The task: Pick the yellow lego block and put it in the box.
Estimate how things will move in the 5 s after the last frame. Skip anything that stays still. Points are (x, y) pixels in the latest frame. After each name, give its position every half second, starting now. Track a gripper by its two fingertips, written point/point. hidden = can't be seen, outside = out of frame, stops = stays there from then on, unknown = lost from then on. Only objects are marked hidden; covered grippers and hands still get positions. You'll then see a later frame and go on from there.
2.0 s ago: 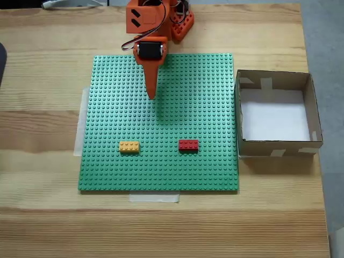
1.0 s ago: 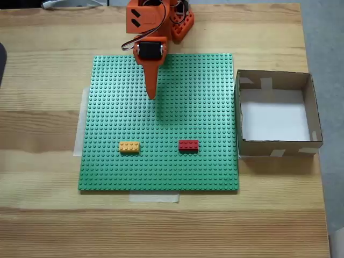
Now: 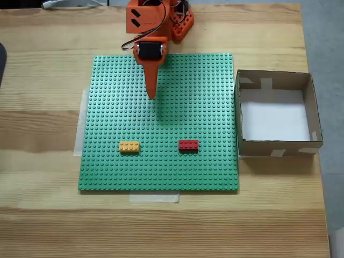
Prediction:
orange robot gripper: (152, 98)/(152, 97) (152, 98)/(152, 97) (152, 98)/(152, 97) (152, 98)/(152, 97) (152, 98)/(152, 97) (152, 98)/(152, 97) (152, 98)/(152, 97) (151, 96)/(151, 95) (142, 101)/(142, 99) (127, 111)/(128, 108) (112, 120)/(113, 116)

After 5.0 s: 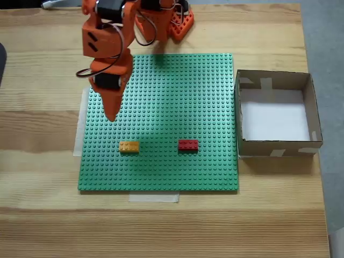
yellow lego block: (129, 147) (129, 147) (129, 147) (129, 147) (129, 147) (129, 147) (129, 147) (129, 147) (129, 147) (129, 146) (132, 140)
orange robot gripper: (112, 120)/(113, 116) (106, 134)/(109, 126) (109, 147)/(112, 134) (112, 159)/(116, 141) (114, 163)/(118, 144) (117, 161)/(121, 142) (119, 160)/(123, 140) (122, 161)/(125, 141) (125, 159)/(127, 141) (129, 154)/(130, 142) (132, 146)/(132, 136)

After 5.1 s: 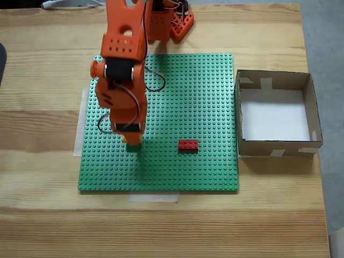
yellow lego block: (132, 138) (142, 99) (216, 65) (260, 71) (277, 94) (275, 109) (275, 117) (276, 122) stops
orange robot gripper: (133, 144)/(133, 134) (144, 102)/(144, 97) (223, 66)/(218, 62) (270, 73)/(261, 68) (287, 97)/(276, 90) (283, 112)/(274, 105) (284, 121)/(274, 112) (288, 124)/(276, 114) (299, 107)/(281, 96) (267, 82)/(257, 76) (208, 81)/(206, 79)

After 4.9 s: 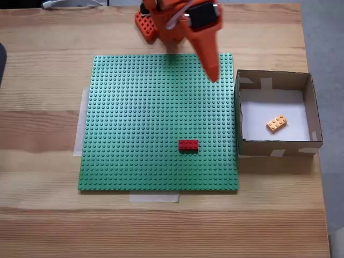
orange robot gripper: (214, 81)/(212, 78) (183, 83)/(182, 80) (152, 84)/(152, 82) (155, 97)/(155, 96) (157, 102)/(157, 101) (157, 102)/(157, 100) (158, 101)/(158, 99) stops

